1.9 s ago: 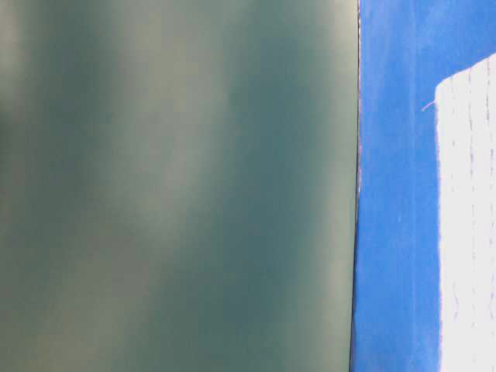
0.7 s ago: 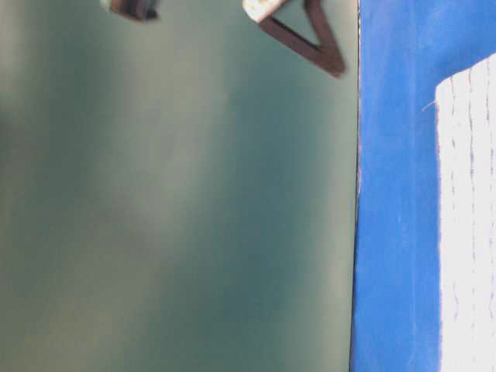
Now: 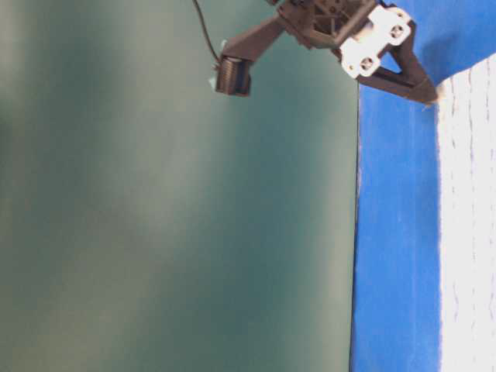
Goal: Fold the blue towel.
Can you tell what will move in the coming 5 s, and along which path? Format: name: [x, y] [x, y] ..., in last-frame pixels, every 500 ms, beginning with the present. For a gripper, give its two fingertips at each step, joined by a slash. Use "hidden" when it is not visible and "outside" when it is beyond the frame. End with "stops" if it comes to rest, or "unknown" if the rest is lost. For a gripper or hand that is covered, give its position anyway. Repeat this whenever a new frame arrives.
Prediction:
blue-striped white towel: [470, 219] [470, 219] [468, 219] [460, 217] [453, 217] [475, 117] hidden hidden hidden hidden hidden
right gripper: [432, 103]/[438, 98] [437, 116]/[442, 108] [436, 115]/[440, 109] [411, 114]/[415, 108] [399, 118]/[404, 112] [446, 84]/[452, 75] outside outside outside outside [461, 71]/[485, 60]

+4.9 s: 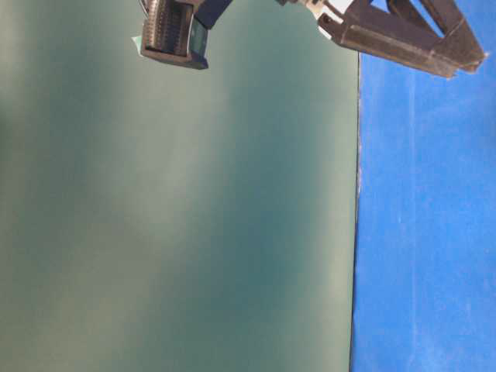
blue-striped white towel: hidden hidden hidden hidden [453, 166] [429, 203] [406, 239] [402, 238] [411, 161] [418, 82] [421, 141]
right gripper: [453, 74]/[482, 64] [494, 57]/[494, 45] [467, 60]/[469, 50] [437, 63]/[441, 54] [404, 73]/[409, 65] [353, 110]/[358, 104] [302, 148]/[307, 142] [266, 171]/[270, 166] [272, 163]/[277, 158] [281, 153]/[287, 147] [289, 173]/[294, 169]
left gripper: outside outside outside outside outside outside outside [386, 312]/[400, 322] [403, 168]/[418, 179] [418, 24]/[434, 34] [461, 131]/[473, 141]

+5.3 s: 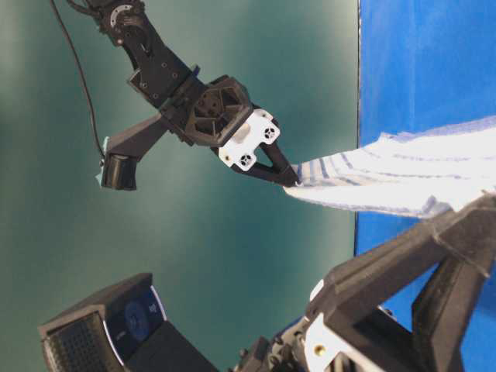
blue-striped white towel: [422, 177] [430, 194] [446, 211] [446, 211] [446, 211] [446, 211] [446, 211] [446, 211] [446, 211] [446, 211] [441, 210]
right gripper: [293, 186]/[298, 181] [280, 173]/[286, 168] [237, 127]/[245, 119] [211, 79]/[221, 70] [225, 60]/[235, 50] [242, 76]/[252, 67] [274, 112]/[283, 105] [354, 138]/[362, 133] [394, 152]/[400, 147] [400, 155]/[405, 149] [379, 158]/[384, 153]
left gripper: [487, 196]/[494, 206] [447, 244]/[476, 268] [359, 328]/[382, 357] [276, 359]/[289, 367] outside outside [270, 308]/[280, 316] [356, 248]/[365, 255] [396, 235]/[404, 240] [397, 238]/[404, 243] [389, 237]/[395, 242]

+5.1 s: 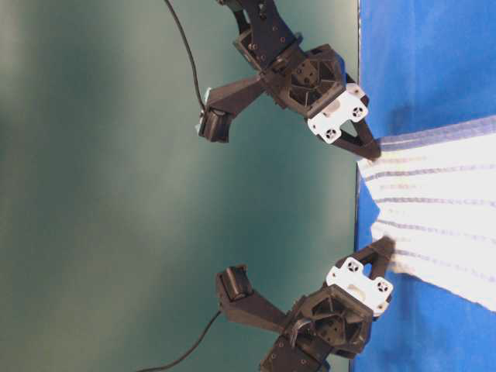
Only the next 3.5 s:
blue-striped white towel: [439, 209] [447, 210] [455, 212] [466, 212] [481, 211] stops
right gripper: [374, 159]/[380, 153] [400, 145]/[407, 139] [426, 132]/[434, 125] [458, 120]/[464, 112] [494, 111]/[494, 102] [494, 119]/[494, 104] [341, 87]/[346, 58] [201, 54]/[212, 16]
left gripper: [387, 237]/[393, 242] [415, 260]/[424, 267] [444, 283]/[455, 291] [468, 301]/[480, 311] [486, 314]/[494, 323] [493, 317]/[494, 331] outside outside

